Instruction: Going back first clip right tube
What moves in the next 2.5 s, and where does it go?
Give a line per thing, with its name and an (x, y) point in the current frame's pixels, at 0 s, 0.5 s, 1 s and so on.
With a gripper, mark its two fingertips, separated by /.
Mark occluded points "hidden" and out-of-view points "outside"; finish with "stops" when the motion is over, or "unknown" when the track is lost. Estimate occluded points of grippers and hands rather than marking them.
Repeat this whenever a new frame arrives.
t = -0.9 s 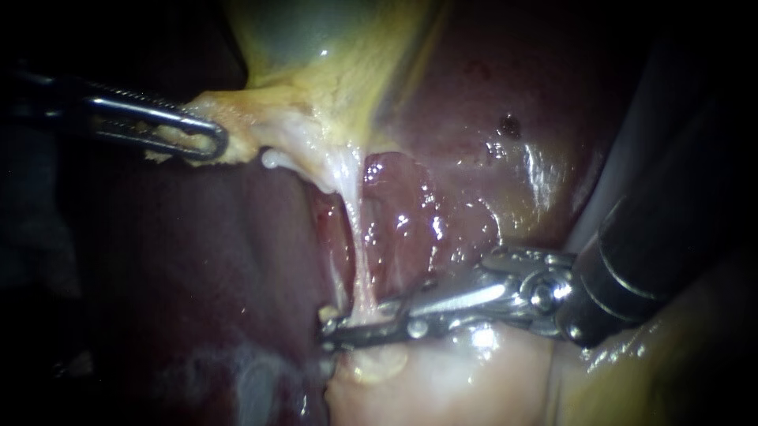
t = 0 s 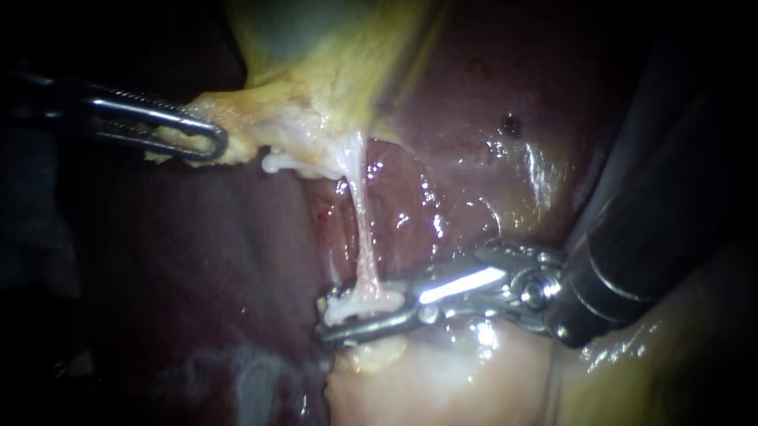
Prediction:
white surgical clip: (361, 306) (371, 298) (368, 303) (373, 303) (379, 304) (384, 304)
thin pale tissue tube: (365, 239) (367, 240) (368, 243) (375, 243) (381, 244) (387, 245)
left gripper: (225, 147)/(223, 135) (226, 148)/(224, 136) (225, 149)/(224, 137) (238, 153)/(237, 142) (251, 158)/(251, 147) (264, 162)/(264, 151)
right gripper: (320, 338)/(328, 296) (330, 322)/(342, 260) (391, 297)/(390, 232) (411, 288)/(409, 221) (431, 280)/(429, 211) (451, 271)/(449, 200)

